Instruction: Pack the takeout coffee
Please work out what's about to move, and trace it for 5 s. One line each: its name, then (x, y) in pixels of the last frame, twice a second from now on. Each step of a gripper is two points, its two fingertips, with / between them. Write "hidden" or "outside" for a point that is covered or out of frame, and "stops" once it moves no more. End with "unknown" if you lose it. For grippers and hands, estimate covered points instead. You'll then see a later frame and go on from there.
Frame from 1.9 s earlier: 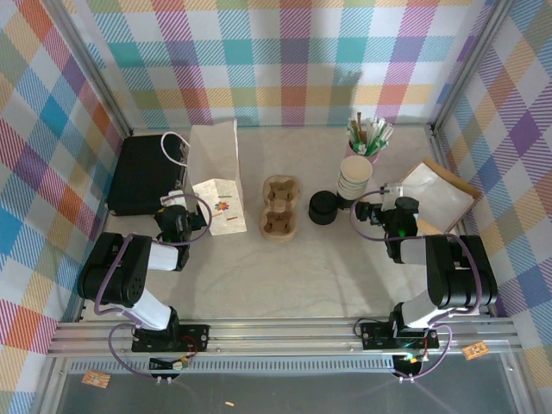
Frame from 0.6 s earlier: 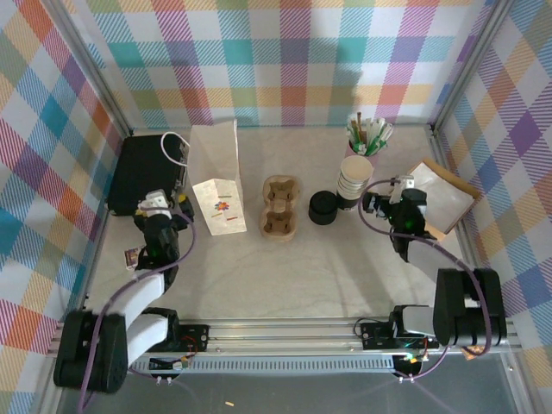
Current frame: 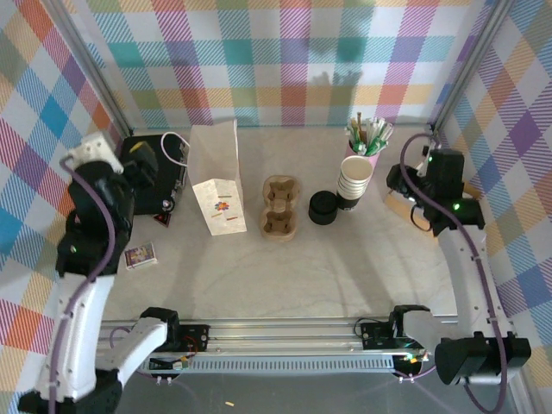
paper coffee cup: (354, 173) (354, 173) (354, 173) (354, 173) (354, 173) (354, 172) (354, 169) (355, 165) (356, 160) (357, 146) (342, 205)
robot's left gripper: (115, 157)/(142, 147) (267, 133)/(292, 140) (291, 171)/(314, 177) (294, 183)/(317, 190) (298, 186)/(321, 193) (302, 188)/(324, 194) (302, 188)/(325, 194) (302, 186)/(325, 191) (300, 179)/(323, 184) (296, 167)/(319, 172) (281, 166)/(305, 170)
robot's right gripper: (396, 174)/(415, 182) (391, 149)/(409, 157) (373, 164)/(385, 167) (366, 167)/(375, 170) (370, 169)/(379, 171) (367, 171)/(373, 173) (370, 169)/(371, 169) (372, 161)/(372, 161) (373, 158)/(374, 158) (377, 144)/(377, 145) (362, 198)/(363, 198)

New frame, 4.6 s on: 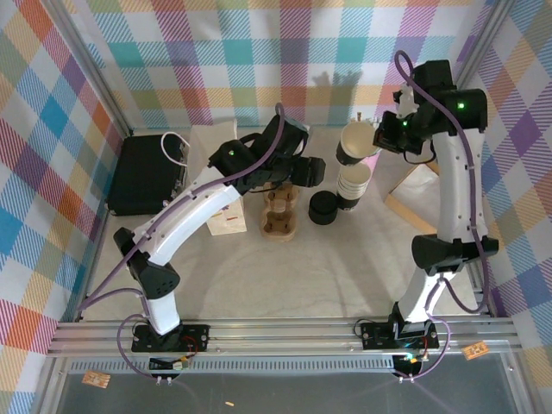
paper coffee cup: (357, 143) (338, 221) (317, 249) (292, 257) (285, 262) stops
robot's left gripper: (294, 166)/(318, 171) (276, 169)/(299, 172) (254, 199)/(277, 200) (241, 204)/(264, 205) (231, 213)/(254, 215) (226, 215)/(249, 216) (235, 210)/(259, 213) (252, 218)/(281, 231) (255, 221)/(283, 238) stops
robot's right gripper: (376, 145)/(377, 145) (358, 215)/(359, 215) (335, 247)/(335, 246) (305, 248)/(305, 248) (298, 253)/(299, 253) (290, 253)/(303, 250) (302, 221)/(326, 216) (304, 205)/(332, 200) (308, 203)/(334, 198) stops

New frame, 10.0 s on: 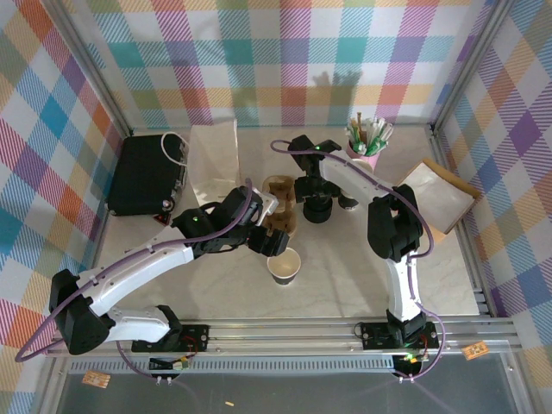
robot's left gripper: (256, 226)/(283, 240) (256, 226)/(283, 240) (257, 226)/(284, 240) (259, 226)/(286, 240) (260, 224)/(287, 237) (260, 221)/(287, 235) (248, 211)/(277, 220) (223, 224)/(253, 227) (219, 227)/(249, 229) (230, 223)/(261, 228) (233, 222)/(264, 228)
robot's right gripper: (307, 199)/(331, 196) (306, 200)/(330, 197) (307, 201)/(330, 198) (308, 202)/(331, 199) (310, 202)/(329, 199) (311, 196)/(331, 193) (309, 191)/(329, 188) (301, 213)/(321, 207) (308, 201)/(327, 197) (307, 199)/(325, 195) (309, 194)/(327, 190)

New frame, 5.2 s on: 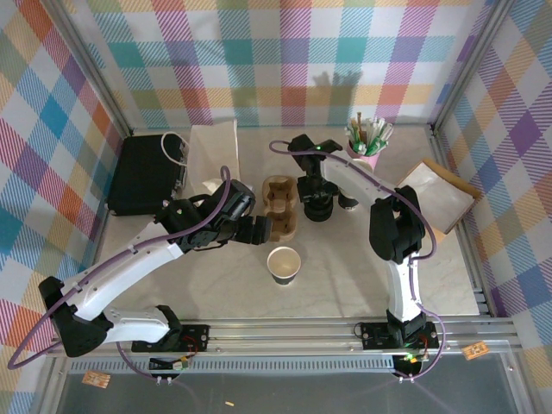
black cup lid: (317, 198) (321, 198) (323, 197) (331, 207) (341, 224) (346, 233) stops
robot's left gripper: (233, 222)/(264, 228) (253, 217)/(276, 220) (286, 207)/(294, 206) (291, 215)/(303, 209) (291, 212)/(302, 205) (287, 201)/(300, 195) (281, 200)/(295, 195) stops
robot's right gripper: (310, 198)/(328, 194) (312, 199)/(331, 196) (313, 197)/(332, 195) (313, 197)/(332, 196) (314, 197)/(332, 197) (329, 208)/(352, 208) (333, 228)/(358, 225) stops

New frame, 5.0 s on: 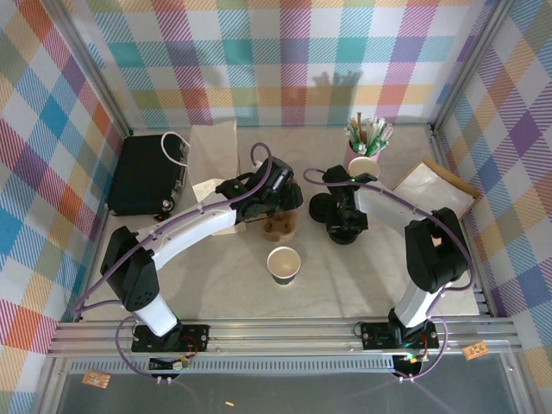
black cup lid: (343, 230) (336, 216) (329, 202) (325, 194) (326, 192) (325, 191) stops
robot's left gripper: (282, 201)/(297, 197) (282, 203)/(297, 199) (290, 201)/(302, 196) (294, 201)/(306, 194) (298, 202)/(309, 193) (297, 202)/(307, 191) (298, 199)/(307, 188) stops
robot's right gripper: (336, 229)/(355, 227) (324, 216)/(344, 214) (317, 192)/(337, 192) (318, 190)/(337, 191) (319, 190)/(338, 192) (318, 189)/(336, 191) (317, 188)/(335, 191) (317, 187)/(335, 191) stops

